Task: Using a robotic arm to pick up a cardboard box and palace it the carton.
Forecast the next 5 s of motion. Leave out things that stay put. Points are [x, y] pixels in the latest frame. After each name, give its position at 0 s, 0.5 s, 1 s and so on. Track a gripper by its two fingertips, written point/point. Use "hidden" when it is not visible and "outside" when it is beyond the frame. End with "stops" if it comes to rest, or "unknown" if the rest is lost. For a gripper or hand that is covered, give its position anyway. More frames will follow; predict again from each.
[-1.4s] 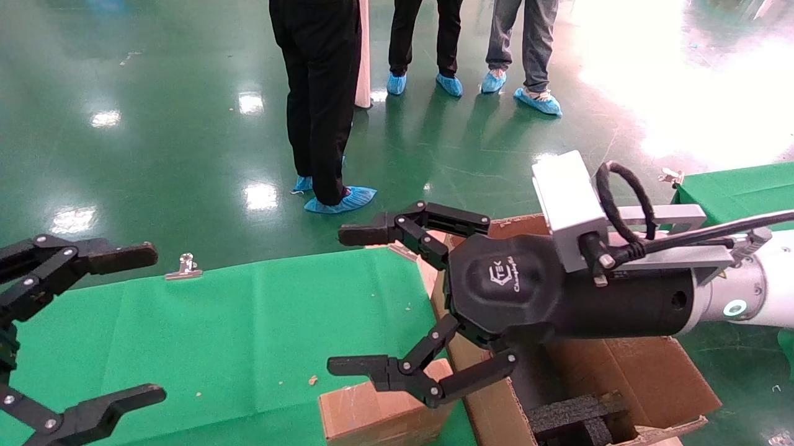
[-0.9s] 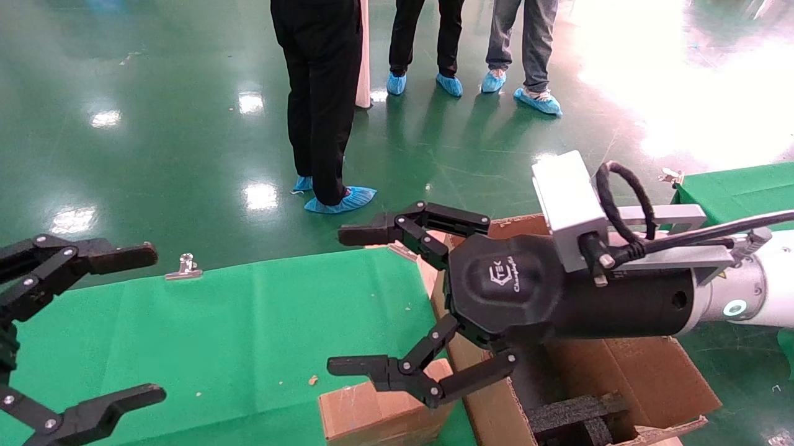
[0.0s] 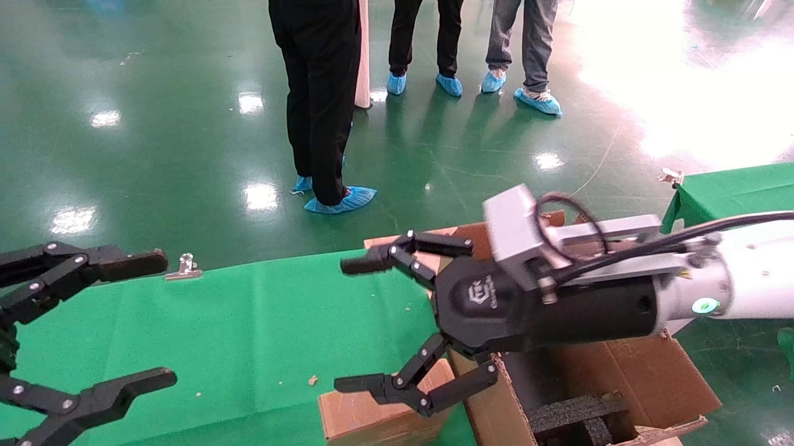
small brown cardboard box: [387, 410] [387, 410] [387, 410] [387, 410] [387, 410] [388, 410] [386, 401] [387, 344] [464, 272] [542, 199] [631, 263]
robot's left gripper: [106, 378]/[99, 276] [118, 354]/[112, 290] [123, 333]/[120, 307] [123, 322]/[123, 316] [123, 326]/[122, 312] [118, 352]/[113, 291] [101, 385]/[93, 272] [95, 392]/[88, 268] stops
robot's right gripper: [353, 385]/[351, 298] [372, 411]/[361, 339] [389, 426]/[370, 361] [408, 423]/[381, 365] [410, 420]/[382, 364] [404, 418]/[382, 372] [390, 395]/[381, 373] [388, 298]/[383, 284] [425, 220]/[422, 207] [557, 199]/[556, 186] [628, 248]/[631, 240]

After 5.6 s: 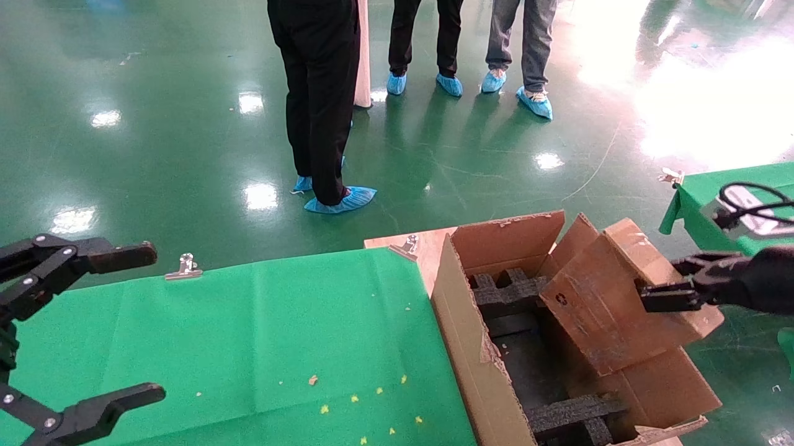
small brown cardboard box: [629, 296] [622, 304] [620, 308] [617, 313] [612, 319] [604, 328] [597, 336] [590, 344] [587, 347] [587, 349] [579, 349]
robot's right gripper: [631, 275]/[637, 270] [631, 286]/[637, 283] [629, 288]/[636, 285] [627, 294]/[634, 292] [621, 300]/[628, 298] [605, 309]/[612, 307] [591, 326]/[598, 323] [587, 339]/[594, 336] [583, 344]/[589, 341] [581, 345]/[592, 340] [576, 336]/[599, 327]

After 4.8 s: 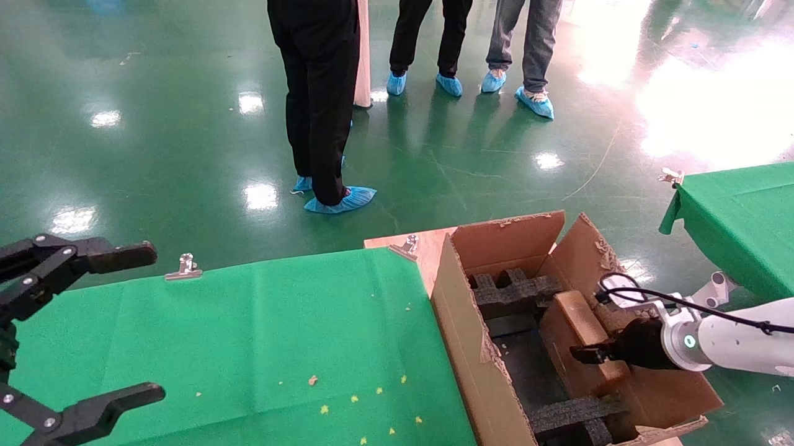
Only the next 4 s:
small brown cardboard box: [583, 347] [573, 353] [567, 357] stops
robot's right gripper: [578, 342]/[596, 334] [566, 313]/[596, 301] [503, 249]/[538, 230] [444, 258]/[475, 233] [414, 263]/[443, 232] [369, 278]/[394, 232] [340, 298]/[358, 233] [335, 324]/[344, 236] [350, 345]/[354, 240]

